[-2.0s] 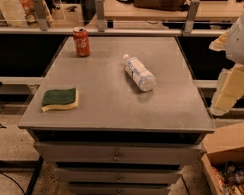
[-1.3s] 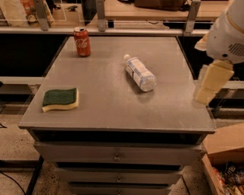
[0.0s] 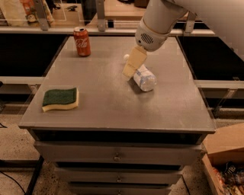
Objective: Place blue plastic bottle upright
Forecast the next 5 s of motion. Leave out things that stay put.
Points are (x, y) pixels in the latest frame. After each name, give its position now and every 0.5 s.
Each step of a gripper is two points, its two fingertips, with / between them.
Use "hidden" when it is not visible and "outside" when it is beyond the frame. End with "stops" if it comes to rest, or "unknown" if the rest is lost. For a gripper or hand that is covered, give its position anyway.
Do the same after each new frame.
clear plastic water bottle: (140, 73) (140, 73) (140, 73) (140, 73) (140, 73) (140, 73) (141, 73) (142, 71) (145, 64) (148, 57) (153, 49)
robot gripper with yellow fingers: (125, 78)/(140, 41) (120, 75)/(138, 42) (117, 74)/(140, 45) (115, 75)/(144, 49) (113, 76)/(147, 53) (120, 74)/(146, 58) (127, 74)/(144, 62) (128, 71)/(145, 60) (130, 65)/(147, 54) (132, 59)/(150, 47) (136, 50)/(154, 38)

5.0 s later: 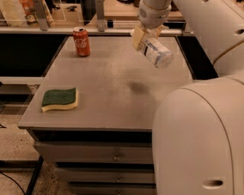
clear plastic water bottle: (153, 49) (151, 50) (153, 53) (154, 55) (153, 53) (152, 49) (150, 46) (148, 45) (146, 45) (144, 44) (142, 43)
robot gripper with yellow fingers: (136, 50)/(154, 38) (134, 49)/(152, 39) (137, 51)/(153, 42) (138, 52)/(151, 42) (138, 49)/(149, 40) (138, 45)/(147, 36) (138, 40)/(146, 32) (135, 40)/(143, 32) (134, 40)/(141, 31) (133, 40)/(140, 31) (132, 40)/(139, 30)

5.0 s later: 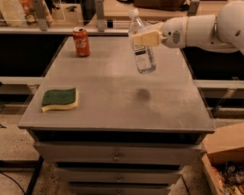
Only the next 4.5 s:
clear plastic water bottle: (142, 43) (144, 45) (145, 46) (148, 47) (151, 48) (155, 50) (157, 54) (157, 60) stops
robot gripper with yellow fingers: (132, 40)/(139, 30) (135, 42)/(142, 32) (139, 44)/(146, 33) (142, 47)/(149, 35) (146, 49)/(152, 37) (150, 52)/(157, 39) (152, 57)/(158, 43) (151, 62)/(158, 48) (151, 64)/(158, 50) (152, 64)/(159, 51)

